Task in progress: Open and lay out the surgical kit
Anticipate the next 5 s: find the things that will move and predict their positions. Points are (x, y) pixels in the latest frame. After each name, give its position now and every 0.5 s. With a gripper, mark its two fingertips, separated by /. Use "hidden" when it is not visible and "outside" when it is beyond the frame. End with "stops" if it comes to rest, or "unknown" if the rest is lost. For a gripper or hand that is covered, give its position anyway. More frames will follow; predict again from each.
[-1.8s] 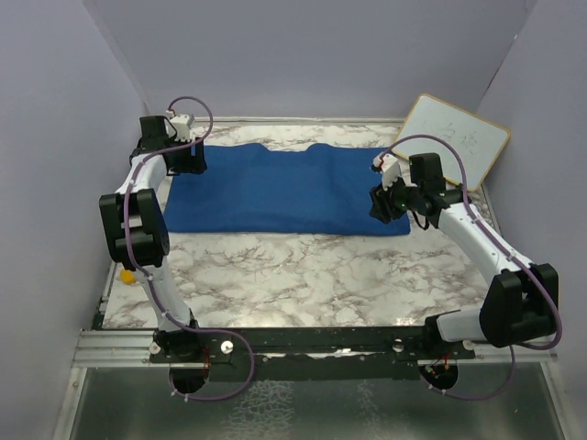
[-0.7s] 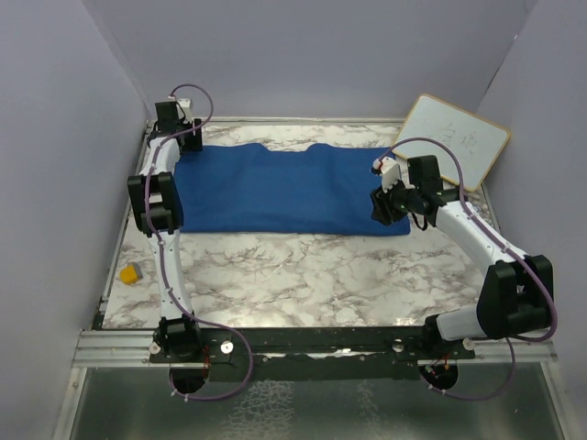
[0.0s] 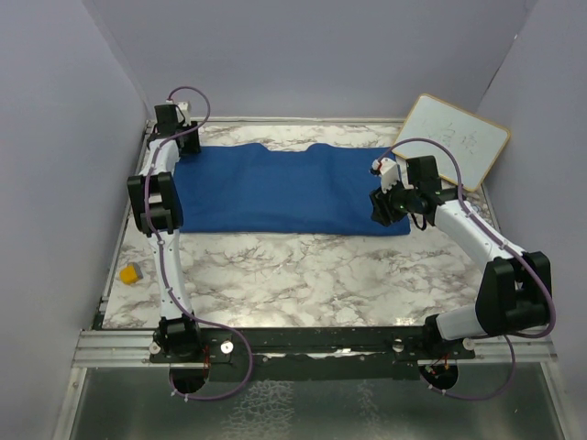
robot's left gripper: (186, 151)/(198, 150) (193, 150)/(194, 150) (202, 145)/(203, 145) (205, 133)/(206, 133) (211, 145)/(212, 145) (217, 151)/(218, 152) (225, 155)/(225, 155) stops
robot's right gripper: (373, 217)/(383, 208) (373, 217)/(383, 208) (378, 203)/(390, 196) (374, 166)/(389, 161) (374, 155)/(389, 153) (376, 152)/(392, 151) (376, 154)/(391, 153) (377, 154)/(393, 154) (378, 154)/(395, 155) (379, 153)/(393, 154) (384, 151)/(386, 151)

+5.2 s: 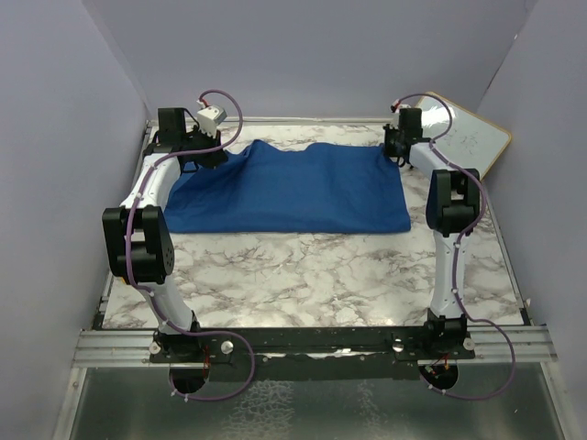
blue surgical drape: (288, 190) (289, 189) (289, 189) (288, 195) (289, 197) (289, 199) (291, 209) (293, 224) (293, 236) (291, 248) (290, 256)
robot's left gripper: (226, 157)/(227, 157) (225, 156)/(225, 157) (216, 159)/(217, 159) (215, 206)/(216, 206) (201, 198)/(202, 199) (176, 177)/(176, 178) (164, 240)/(165, 241) (163, 275)/(163, 276) (167, 294)/(167, 295) (171, 294)/(172, 298) (172, 265)/(181, 291)
robot's right gripper: (383, 151)/(385, 151) (381, 142)/(383, 142) (391, 160)/(392, 159) (392, 205)/(393, 204) (398, 200)/(400, 200) (417, 188)/(419, 188) (432, 219)/(433, 218) (436, 261)/(436, 260) (435, 284)/(436, 283) (431, 290)/(433, 288) (418, 269)/(422, 257)

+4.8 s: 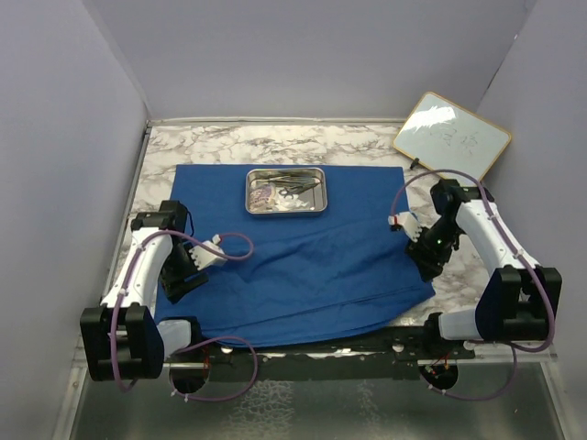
steel tray of instruments: (285, 191) (285, 191) (285, 191) (285, 191) (285, 191) (285, 191) (286, 187) (286, 182) stops
robot's left gripper: (168, 282)/(176, 301) (184, 233)/(196, 260) (196, 205)/(217, 222) (200, 182)/(222, 191) (203, 186)/(224, 192) (204, 190)/(224, 194) (205, 184)/(224, 187) (207, 176)/(225, 177) (208, 167)/(225, 168) (208, 160)/(226, 162) (198, 129)/(223, 134)
robot's right gripper: (424, 280)/(428, 269) (405, 240)/(410, 228) (392, 217)/(400, 209) (374, 184)/(383, 180) (366, 183)/(374, 179) (368, 176)/(374, 173) (367, 167)/(369, 165) (365, 158)/(367, 157) (366, 154)/(368, 154) (367, 155)/(373, 153) (370, 139)/(381, 134)

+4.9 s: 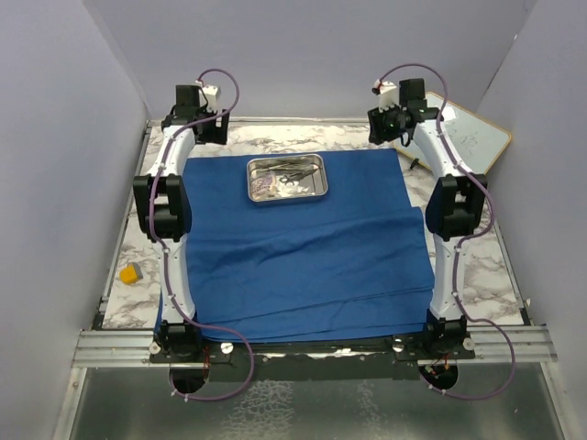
robot's left gripper: (201, 135)/(225, 139) (196, 149)/(221, 155) (201, 177)/(224, 183) (203, 187)/(225, 191) (203, 183)/(224, 187) (204, 178)/(225, 182) (205, 173)/(225, 177) (200, 163)/(224, 167) (189, 147)/(217, 154) (196, 182)/(222, 189) (196, 181)/(222, 189)
robot's right gripper: (369, 141)/(380, 136) (368, 166)/(378, 162) (359, 170)/(368, 165) (351, 182)/(359, 177) (354, 179)/(360, 176) (354, 173)/(359, 170) (354, 170)/(359, 167) (358, 169)/(367, 164) (379, 196)/(389, 183) (387, 270)/(393, 250) (388, 286)/(390, 263)

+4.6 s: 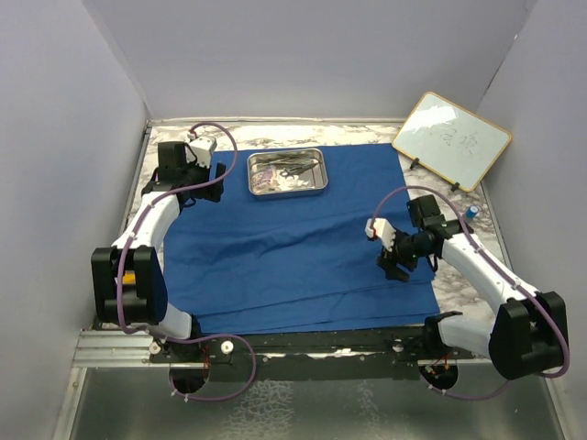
robot's left gripper: (196, 182)/(223, 189) (197, 181)/(223, 189) (197, 182)/(223, 190) (197, 184)/(223, 192) (198, 184)/(223, 192) (198, 184)/(224, 192) (198, 184)/(223, 192) (196, 185)/(221, 194) (206, 196)/(226, 211) (248, 223)/(256, 246) (277, 264)/(275, 289)
robot's right gripper: (386, 276)/(392, 255) (388, 287)/(391, 264) (390, 286)/(391, 268) (391, 282)/(391, 269) (392, 281)/(393, 274) (393, 276)/(393, 275) (398, 283)/(398, 281) (402, 287)/(402, 285) (403, 287)/(403, 285) (400, 295)/(399, 291) (391, 292)/(390, 280)

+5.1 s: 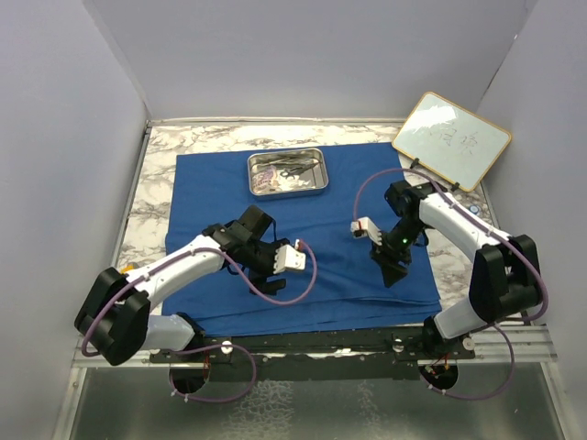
robot's left gripper: (280, 269)/(277, 294) (282, 294)/(276, 317) (280, 297)/(277, 309) (279, 300)/(278, 305) (274, 307)/(274, 309) (274, 313)/(274, 315) (274, 319)/(273, 320) (276, 323)/(274, 325) (285, 307)/(276, 325) (269, 232)/(276, 257) (219, 191)/(238, 202)
robot's right gripper: (386, 285)/(385, 273) (368, 264)/(371, 253) (366, 261)/(369, 251) (366, 261)/(369, 252) (366, 262)/(369, 253) (367, 260)/(370, 252) (369, 258)/(373, 249) (374, 257)/(379, 249) (384, 274)/(389, 267) (389, 283)/(392, 279) (388, 295)/(390, 291)

